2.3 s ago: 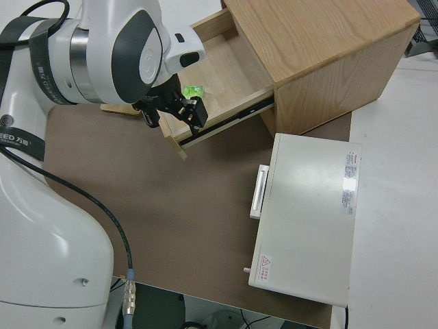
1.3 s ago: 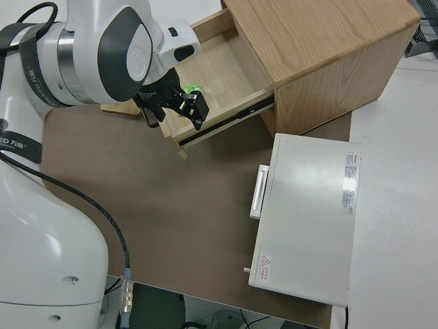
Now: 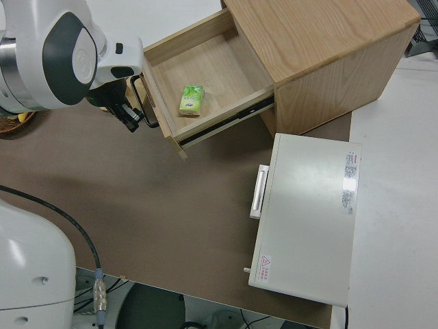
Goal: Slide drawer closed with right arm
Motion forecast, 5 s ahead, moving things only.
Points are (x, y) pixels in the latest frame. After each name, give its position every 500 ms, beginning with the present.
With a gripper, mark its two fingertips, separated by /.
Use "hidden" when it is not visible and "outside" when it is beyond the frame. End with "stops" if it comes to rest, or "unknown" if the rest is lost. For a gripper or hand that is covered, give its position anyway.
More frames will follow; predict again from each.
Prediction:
wooden drawer with black handle: (203, 80) (203, 80) (203, 80) (203, 80) (203, 80) (203, 80) (203, 80) (203, 79) (216, 73) (228, 67) (247, 57)
green tissue pack: (192, 100) (192, 100) (192, 100) (192, 100) (192, 100) (192, 100) (192, 100) (192, 100) (205, 93) (218, 87) (237, 78)
black robot gripper: (131, 131)/(135, 128) (114, 134)/(119, 132) (98, 137)/(104, 136) (97, 139)/(103, 138) (106, 140)/(112, 138) (115, 138)/(121, 137) (125, 136)/(131, 135) (135, 134)/(141, 133) (152, 129)/(158, 127) (170, 124)/(176, 122) (193, 122)/(200, 119)

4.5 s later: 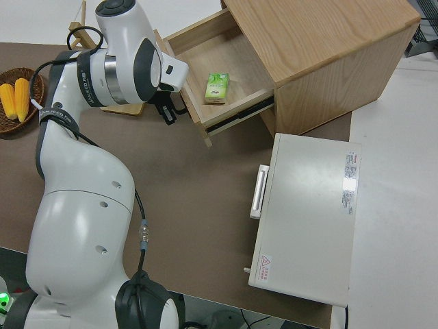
wooden drawer with black handle: (227, 67) (245, 58) (259, 51) (269, 46) (278, 42) (286, 38) (290, 36) (294, 34) stops
green tissue pack: (217, 88) (236, 79) (250, 72) hidden hidden hidden hidden hidden hidden hidden hidden
black robot gripper: (168, 124)/(174, 122) (192, 122)/(198, 119) (206, 116)/(214, 112) (216, 110)/(224, 106) (223, 107)/(232, 103) (231, 103)/(240, 100) (238, 104)/(249, 101) (246, 105)/(257, 102) (224, 105)/(243, 108) (195, 105)/(223, 114) (166, 105)/(204, 120)

